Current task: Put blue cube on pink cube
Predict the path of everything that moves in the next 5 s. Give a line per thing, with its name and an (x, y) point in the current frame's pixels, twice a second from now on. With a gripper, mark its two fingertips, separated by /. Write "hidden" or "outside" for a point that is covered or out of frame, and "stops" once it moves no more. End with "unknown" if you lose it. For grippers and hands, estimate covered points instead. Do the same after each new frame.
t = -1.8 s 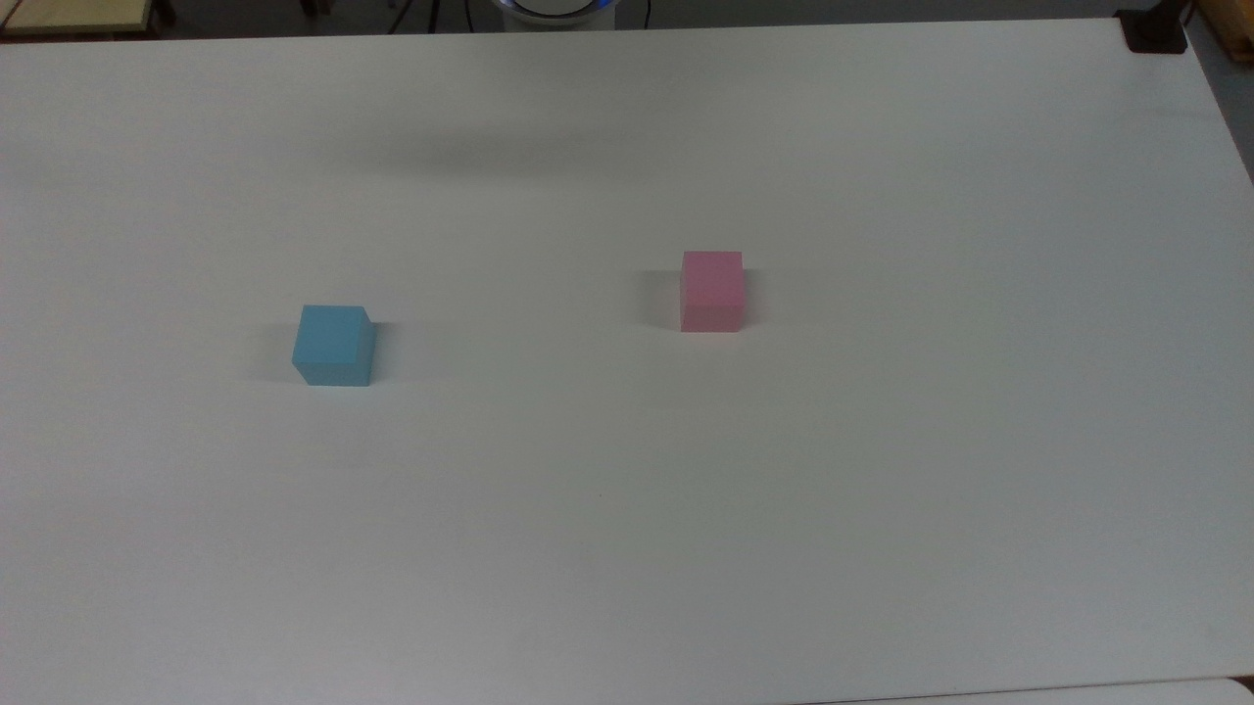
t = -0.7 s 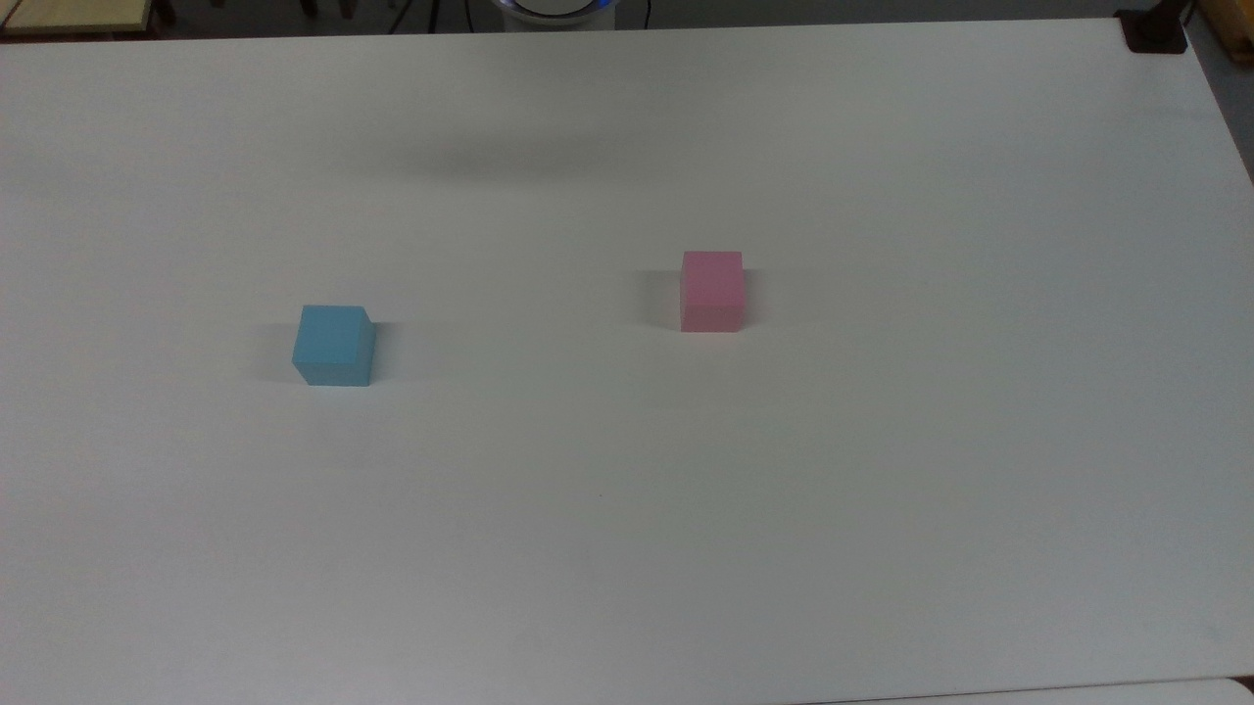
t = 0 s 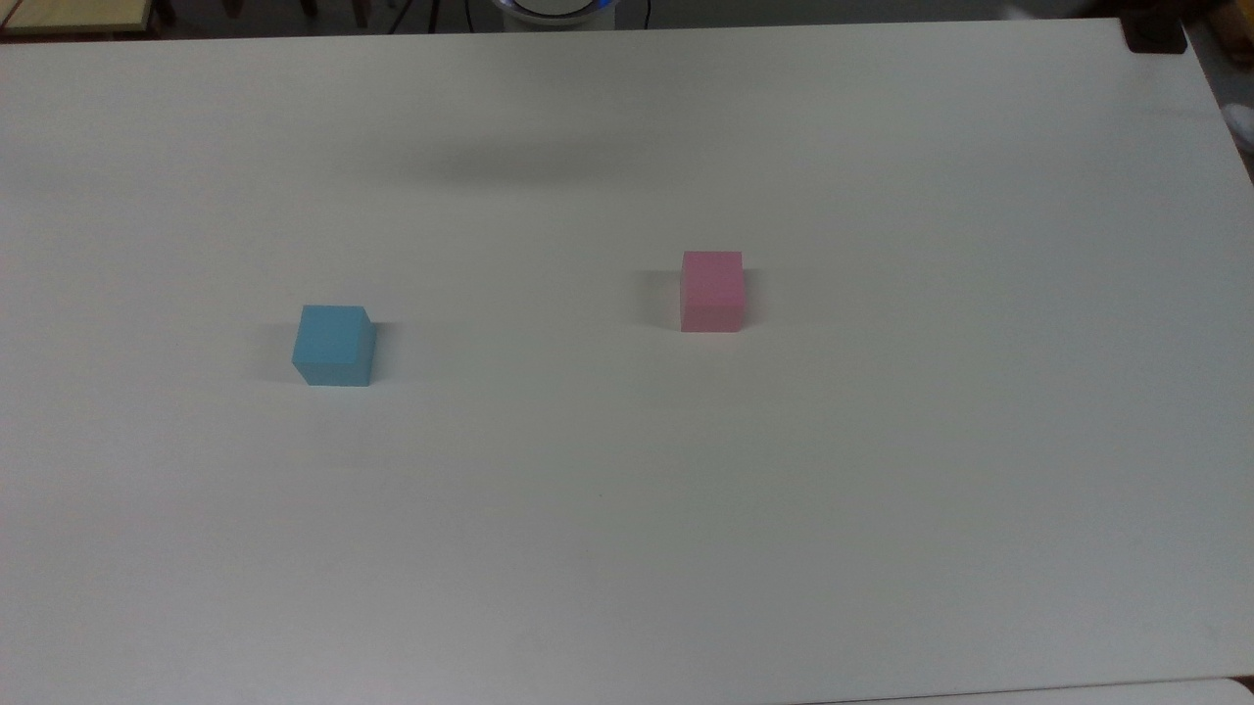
gripper: (247, 12)/(365, 29) (249, 14)/(367, 31) (255, 20)/(372, 36) (256, 22)/(371, 38) (254, 22)/(370, 39) (250, 55)/(364, 73) (255, 136)/(361, 153) (277, 256)/(375, 273) (292, 293)/(385, 308) (296, 319)/(385, 335) (292, 332)/(380, 349)

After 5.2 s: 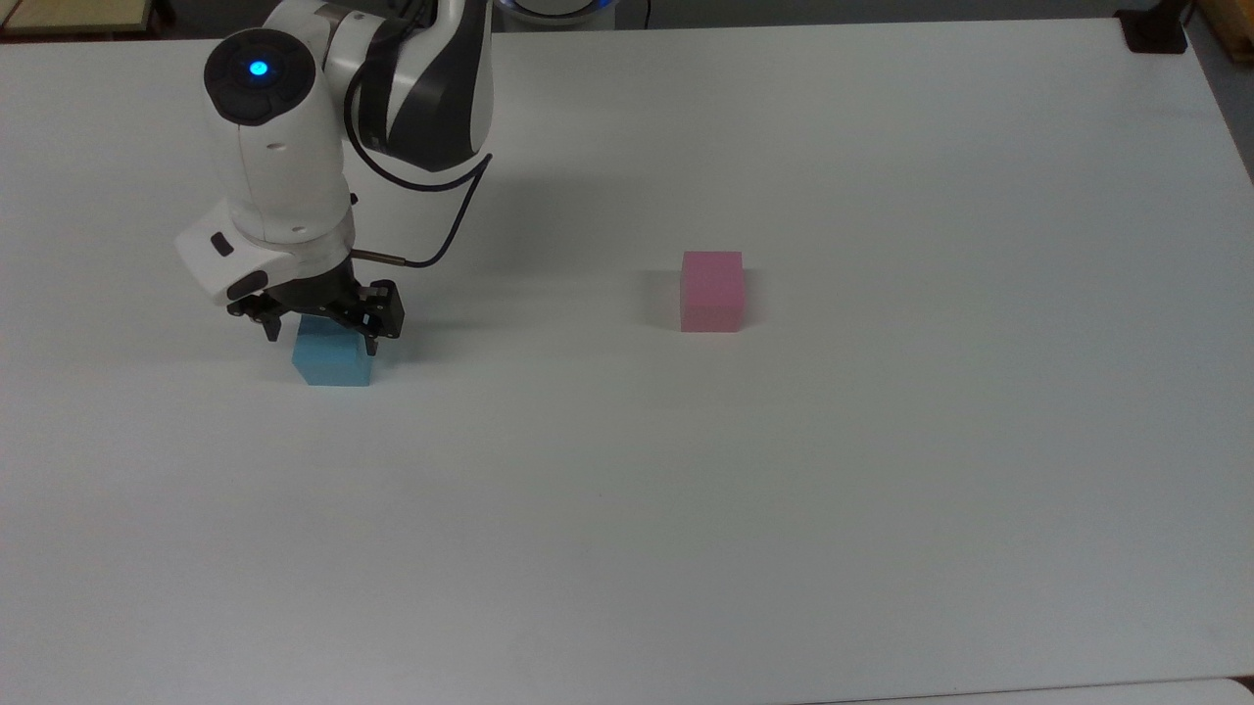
blue cube: (333, 345) (333, 345) (326, 346) (354, 300) (481, 254) (620, 241) (702, 231) (718, 236) (714, 248) (716, 255) (719, 258)
gripper: (280, 327)/(368, 346) (279, 322)/(364, 342) (302, 328)/(354, 345) (326, 284)/(381, 300) (450, 248)/(509, 263) (600, 253)/(660, 264) (689, 244)/(749, 252) (691, 253)/(747, 261) (694, 259)/(749, 267) (692, 272)/(747, 283) (679, 267)/(764, 288)

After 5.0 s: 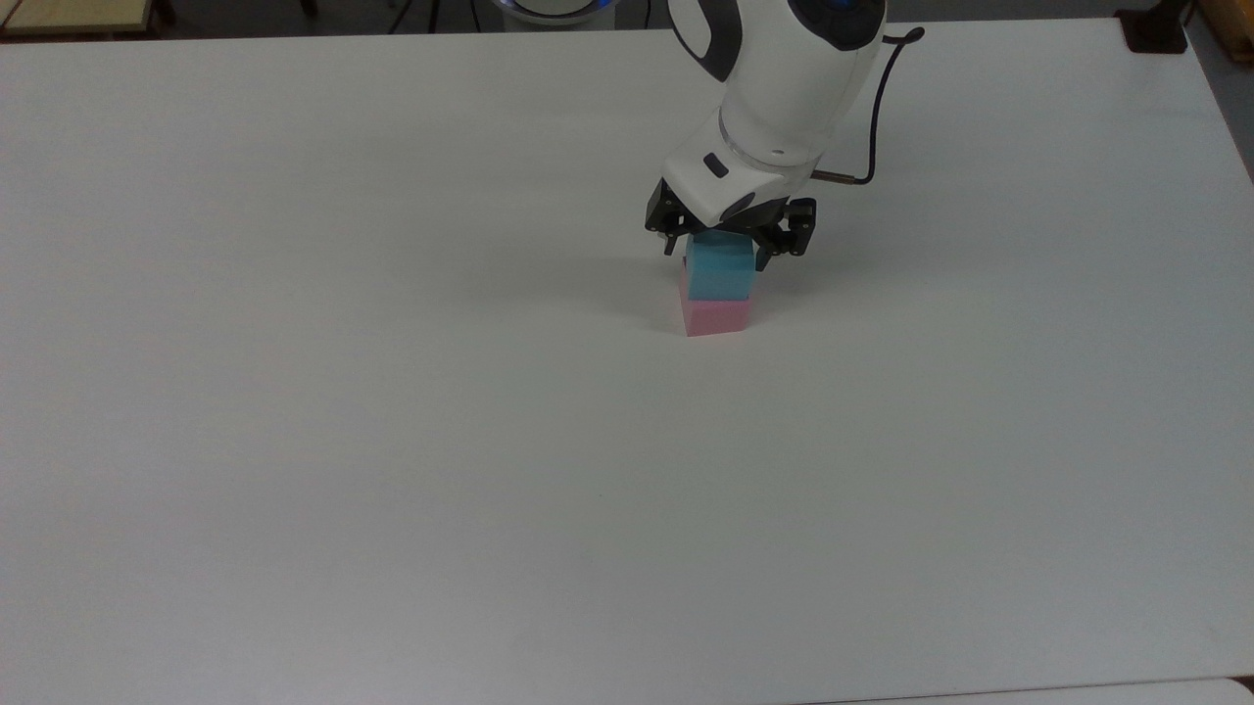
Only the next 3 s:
gripper: (679, 267)/(764, 288) (650, 247)/(739, 273) (508, 121)/(610, 150) (384, 13)/(496, 46) outside/(413, 23) outside/(386, 3) outside/(375, 17)

